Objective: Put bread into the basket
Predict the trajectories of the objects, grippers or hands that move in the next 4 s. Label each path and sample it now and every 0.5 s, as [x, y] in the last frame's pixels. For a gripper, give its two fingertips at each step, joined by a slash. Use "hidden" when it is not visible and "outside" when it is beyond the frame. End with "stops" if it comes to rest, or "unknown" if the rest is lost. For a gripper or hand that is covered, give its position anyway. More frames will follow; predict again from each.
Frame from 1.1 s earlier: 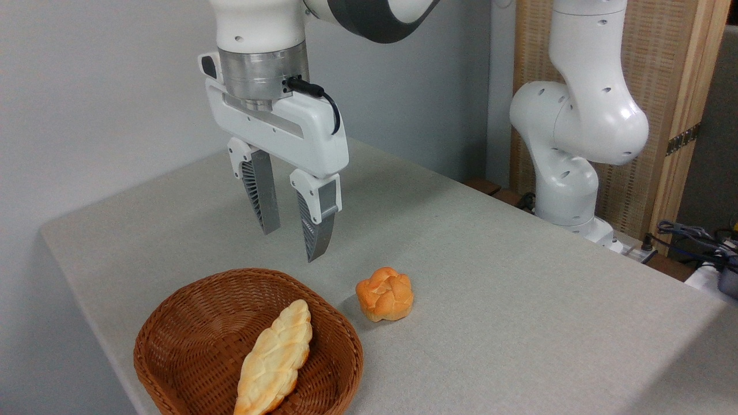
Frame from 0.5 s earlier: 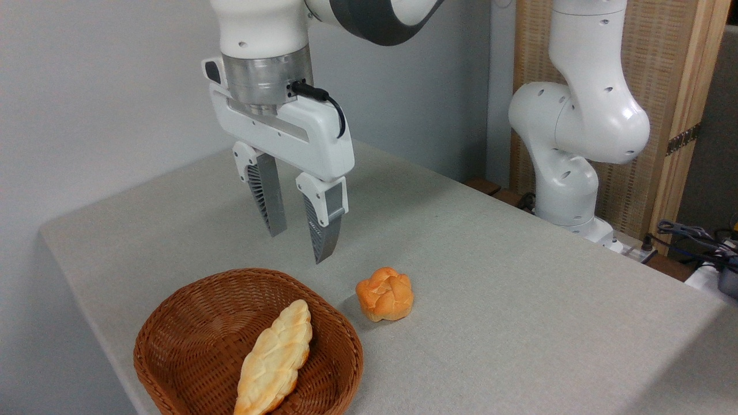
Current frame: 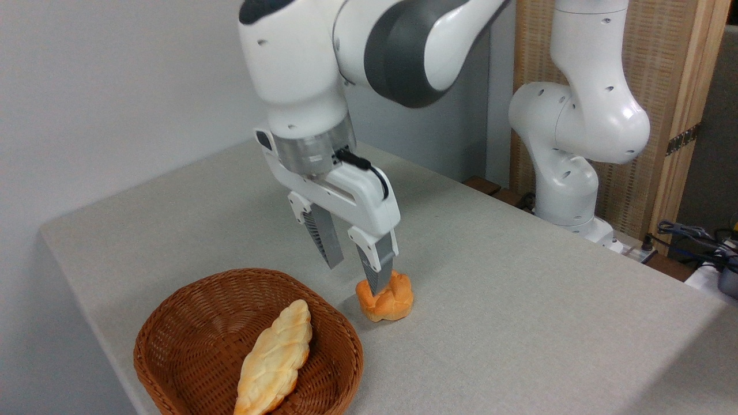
round orange bread roll: [385, 295] [385, 295] [385, 295] [382, 293] [381, 292] [370, 278] [342, 268] [302, 278] [262, 288]
robot gripper: [333, 267]/[376, 294] [353, 279]/[391, 309] [362, 289]/[392, 317] [362, 288]/[387, 314] [366, 291]/[384, 310] [354, 276]/[369, 291] [324, 261]/[341, 278] [281, 269]/[304, 289] [238, 276]/[267, 299]

